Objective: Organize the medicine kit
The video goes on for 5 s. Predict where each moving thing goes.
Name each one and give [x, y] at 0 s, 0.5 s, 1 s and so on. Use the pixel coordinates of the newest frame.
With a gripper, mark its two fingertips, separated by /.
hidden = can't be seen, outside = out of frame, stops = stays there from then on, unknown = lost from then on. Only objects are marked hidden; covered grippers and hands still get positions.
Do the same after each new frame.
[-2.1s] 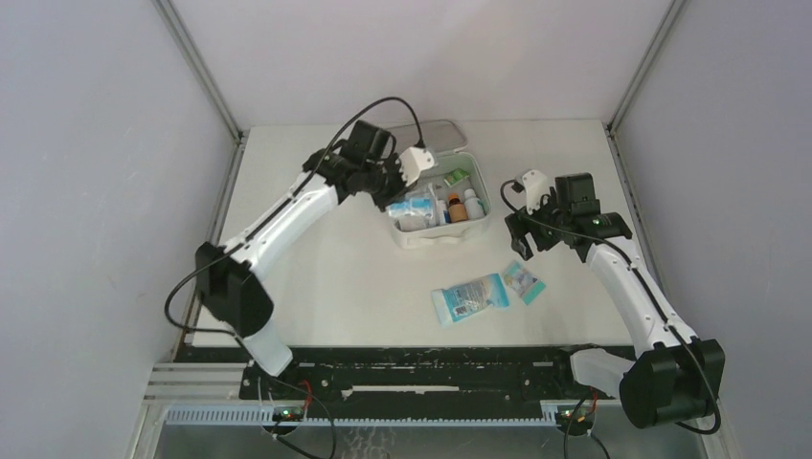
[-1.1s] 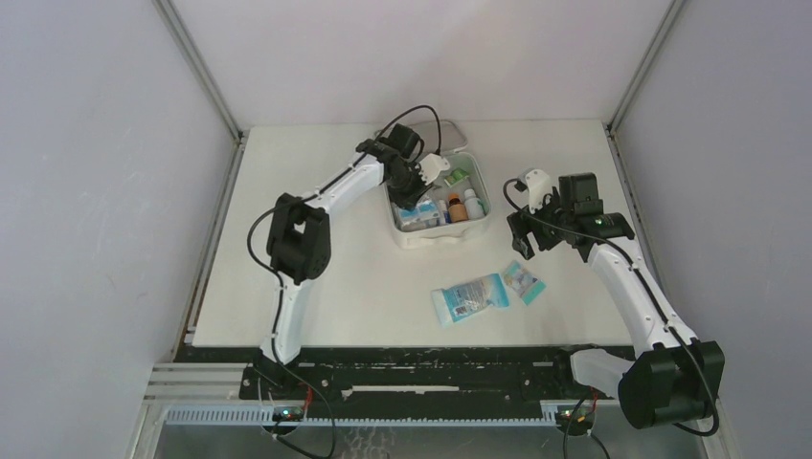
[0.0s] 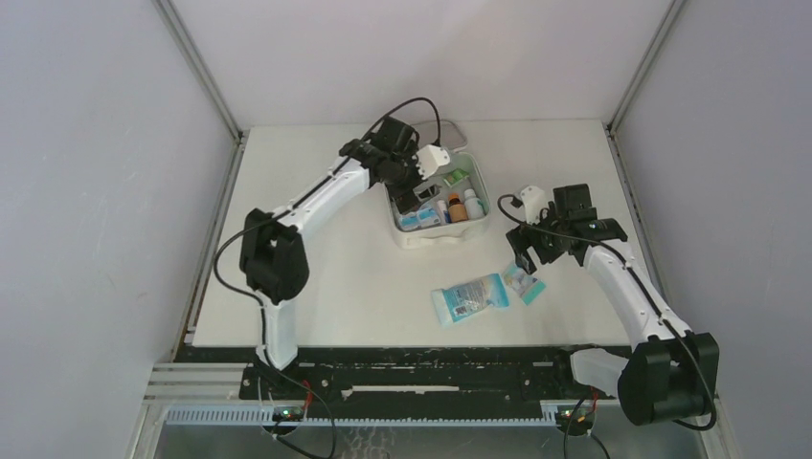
small teal-edged packet: [524, 283] [524, 283] [524, 283] [523, 283] [513, 260] [497, 220] [462, 196] [442, 186] [437, 184] [440, 188] [441, 191]
robot's left gripper: [404, 180]/[418, 209] [383, 174]/[401, 206] [359, 181]/[381, 213] [350, 184]/[373, 215] [335, 175]/[364, 204] [306, 164]/[341, 186] [293, 163]/[331, 181] stops
robot's right gripper: [518, 262]/[543, 243] [516, 293]/[537, 268] [515, 295]/[532, 269] [515, 290]/[525, 274] [512, 278]/[520, 266] [495, 222]/[503, 211] [451, 192]/[459, 182] [432, 190]/[441, 181] [425, 186]/[435, 177] [426, 193]/[440, 181] [425, 190]/[444, 173]

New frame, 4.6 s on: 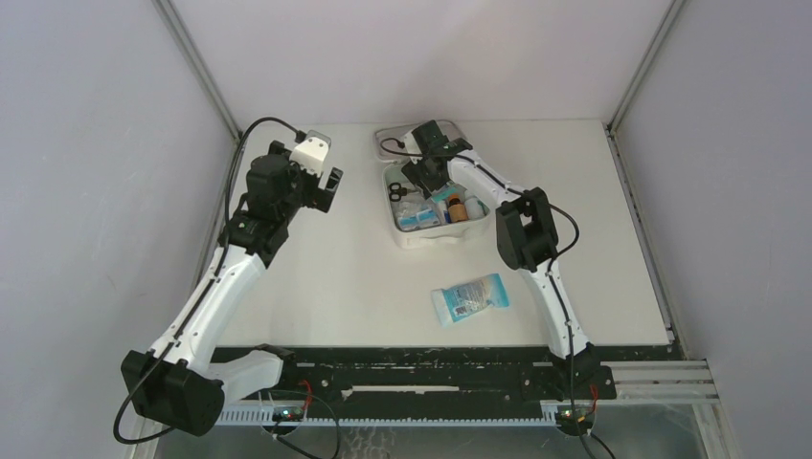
large blue-and-clear pouch: [471, 298] [471, 298] [471, 298] [471, 298] [471, 298] [471, 298] [471, 298] [471, 298] [471, 297] [465, 292] [459, 286]
robot's left gripper: [292, 165]/[329, 182] [296, 166]/[333, 184] [324, 179]/[356, 197] [324, 181]/[355, 200] [337, 189]/[365, 213] [390, 226]/[406, 259] [420, 256]/[429, 291] [440, 268]/[448, 302] [455, 283]/[462, 317] [457, 284]/[464, 316] [455, 296]/[456, 306]
robot's right gripper: [425, 195]/[442, 180] [427, 179]/[448, 162] [472, 196]/[497, 177] [497, 268]/[516, 242] [501, 279]/[522, 248] [511, 250]/[543, 227] [524, 241]/[561, 225] [532, 240]/[571, 225] [536, 239]/[575, 225] [536, 239]/[574, 225] [529, 241]/[567, 225]

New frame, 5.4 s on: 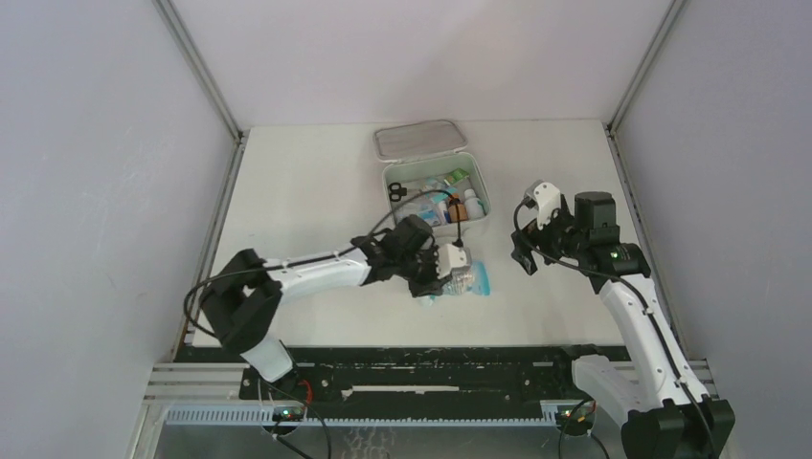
white medicine kit case with hinged lid: [433, 188] [433, 188] [433, 188] [433, 188] [433, 188] [433, 188] [433, 188] [429, 195] [436, 224] [450, 247] [457, 253]
clear bag of blue-and-white wipes: [419, 217] [419, 217] [419, 217] [419, 217] [419, 217] [419, 217] [419, 217] [413, 227] [414, 259] [426, 287] [438, 298]
small teal-edged packet: [440, 191] [440, 191] [440, 191] [440, 191] [440, 191] [440, 191] [440, 191] [436, 201] [444, 234] [457, 259] [465, 266]
large blue-and-clear pouch: [454, 282] [441, 271] [441, 282] [445, 281] [455, 267] [464, 254] [468, 249] [469, 248] [472, 243] [477, 237] [482, 235]
robot's left gripper: [440, 285]/[441, 292] [425, 278]/[424, 285] [427, 287]/[425, 294] [430, 286]/[428, 293] [409, 217]/[418, 244] [375, 187]/[399, 194] [384, 184]/[395, 187] [382, 193]/[387, 194] [383, 222]/[388, 223] [397, 260]/[411, 267] [408, 272]/[421, 287]
robot's right gripper: [513, 253]/[541, 230] [481, 279]/[487, 239] [463, 284]/[460, 250] [457, 281]/[456, 276] [476, 260]/[476, 258] [491, 251]/[492, 248] [491, 252]/[492, 249] [492, 251]/[492, 248] [498, 244]/[499, 242] [506, 239]/[507, 236] [507, 238]/[508, 236]

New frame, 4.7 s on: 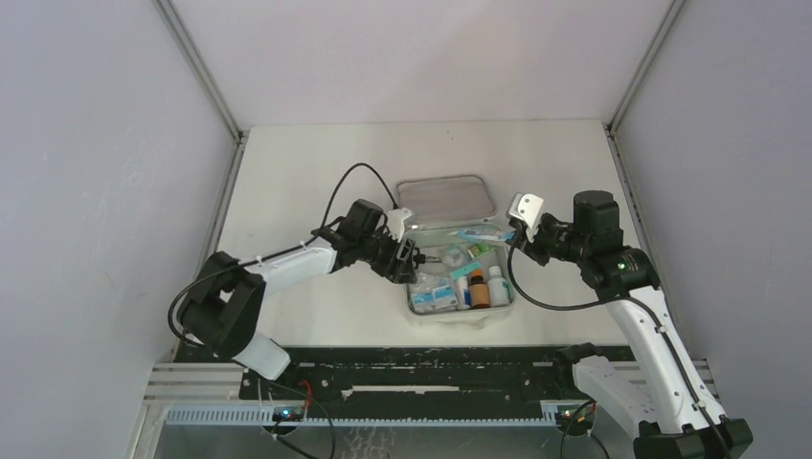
white medicine kit case with hinged lid: [455, 251] [459, 254] [459, 255] [459, 255] [461, 245] [462, 238] [463, 233] [463, 238] [465, 243] [465, 250] [464, 262]
clear bag of blue-and-white wipes: [433, 295] [442, 301] [444, 302] [444, 302] [445, 301] [445, 301] [445, 301] [445, 301] [445, 301] [446, 303] [448, 308]
large blue-and-clear pouch: [480, 236] [484, 234] [485, 233] [485, 233] [485, 233] [485, 233] [485, 233] [485, 233] [489, 224] [493, 212] [486, 204]
robot's left gripper: [402, 270]/[417, 280] [396, 248]/[414, 263] [392, 227]/[410, 227] [402, 217]/[416, 209] [410, 201]/[417, 193] [411, 178]/[418, 174] [424, 165]/[432, 169] [428, 172]/[436, 178] [431, 174]/[435, 178] [436, 190]/[437, 193] [437, 203]/[438, 206]
robot's right gripper: [507, 238]/[508, 236] [508, 238]/[509, 236] [508, 238]/[509, 235] [508, 238]/[509, 236] [508, 238]/[509, 236] [508, 238]/[509, 236] [508, 238]/[509, 236] [509, 238]/[510, 236] [513, 240]/[514, 238] [523, 214]/[525, 212] [527, 210]/[528, 207]

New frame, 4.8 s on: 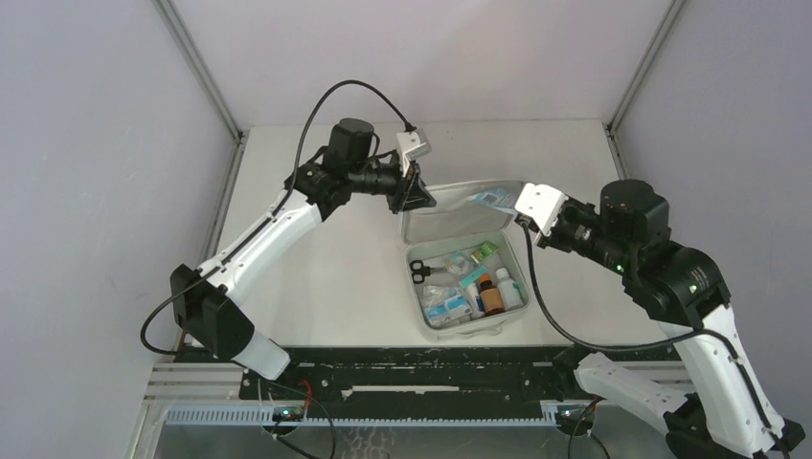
white medicine kit case with hinged lid: [464, 259] [464, 264] [464, 269] [464, 274] [464, 277] [464, 278] [464, 281] [464, 284] [466, 285] [463, 285] [453, 277]
large blue-and-clear pouch: [494, 202] [478, 210] [466, 219] [454, 224] [455, 226] [458, 232] [461, 240] [466, 245] hidden hidden hidden
robot's left gripper: [436, 200]/[437, 203] [438, 207]/[439, 210] [438, 212]/[439, 216] [436, 219]/[437, 223] [435, 219]/[436, 223] [436, 225]/[436, 228] [438, 224]/[438, 228] [434, 227]/[434, 245] [421, 252]/[417, 294] [414, 223]/[426, 253] [433, 228]/[448, 246]
robot's right gripper: [529, 209]/[531, 206] [521, 211]/[522, 208] [503, 214]/[503, 211] [478, 219]/[479, 216] [484, 223]/[487, 214] [473, 226]/[473, 225] [467, 238]/[468, 230] [496, 243]/[505, 214] [522, 274]/[541, 236] [529, 316]/[545, 279] [522, 310]/[535, 278]

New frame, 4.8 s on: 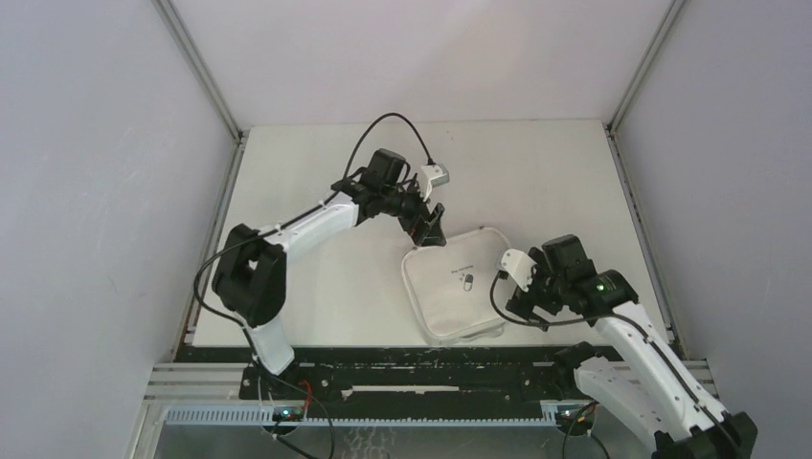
white medicine kit case with hinged lid: [462, 285] [437, 262] [438, 250] [478, 259] [481, 259] [458, 247] [431, 233] [426, 234] [425, 235] [423, 232] [419, 225]
robot's left gripper: [432, 220]/[445, 242] [418, 226]/[432, 236] [391, 243]/[406, 256] [435, 287]/[437, 315] [429, 240]/[435, 275] [403, 215]/[423, 235] [370, 224]/[391, 243] [390, 243]/[403, 275] [408, 257]/[406, 291] [411, 260]/[410, 269] [421, 258]/[421, 258]
robot's right gripper: [527, 316]/[542, 280] [504, 278]/[517, 249] [484, 217]/[502, 193] [531, 219]/[557, 199] [541, 291]/[561, 264] [508, 271]/[522, 247] [481, 237]/[493, 213] [493, 228]/[512, 203] [498, 254]/[518, 230] [500, 255]/[519, 233] [493, 252]/[513, 232]

